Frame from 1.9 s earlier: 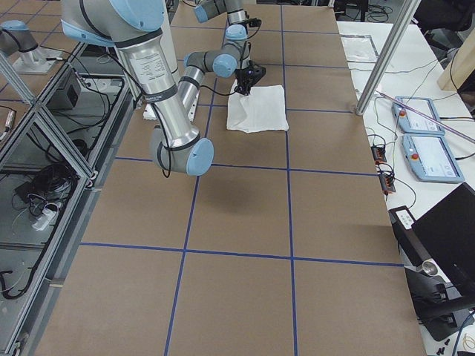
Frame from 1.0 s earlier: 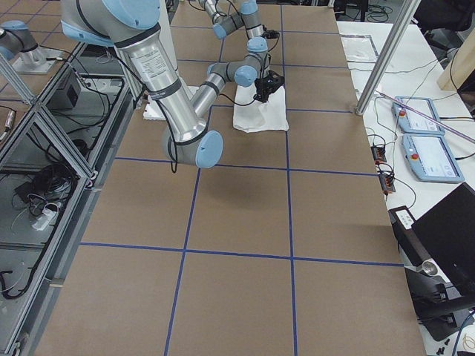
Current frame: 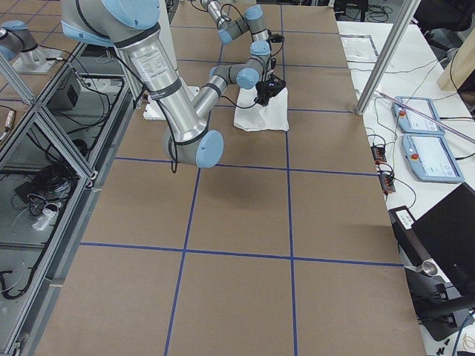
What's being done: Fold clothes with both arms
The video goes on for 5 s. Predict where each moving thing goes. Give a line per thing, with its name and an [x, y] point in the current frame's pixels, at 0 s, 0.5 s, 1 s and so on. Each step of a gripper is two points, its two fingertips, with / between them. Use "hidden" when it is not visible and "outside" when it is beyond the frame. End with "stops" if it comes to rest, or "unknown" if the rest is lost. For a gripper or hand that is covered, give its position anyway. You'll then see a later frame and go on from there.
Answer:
robot's left gripper: [271, 78]/[272, 78] [270, 77]/[272, 78] [267, 73]/[276, 74] [274, 60]/[282, 62] [282, 48]/[288, 51] stops
robot's right gripper: [266, 107]/[265, 108] [269, 103]/[265, 108] [275, 97]/[264, 108] [274, 99]/[267, 112] [276, 103]/[273, 116] [281, 109]/[274, 121] [283, 111]/[276, 121] [280, 115]/[277, 119] [277, 118]/[277, 118] [277, 122]/[276, 122] [278, 124]/[275, 126]

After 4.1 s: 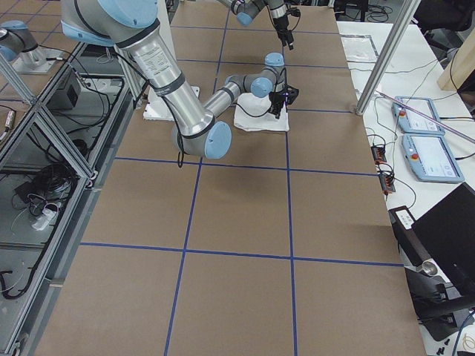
robot's left gripper: [285, 47]/[291, 50] [285, 47]/[291, 50] [285, 46]/[291, 50] [288, 40]/[293, 43] [296, 13]/[298, 19] outside outside outside outside outside outside
robot's right gripper: [278, 118]/[277, 119] [276, 123]/[275, 123] [282, 123]/[278, 127] [307, 124]/[300, 135] [328, 156]/[329, 172] [327, 190]/[333, 212] [305, 205]/[311, 229] [291, 214]/[294, 240] [285, 213]/[283, 238] [271, 224]/[267, 250] [263, 234]/[259, 261]

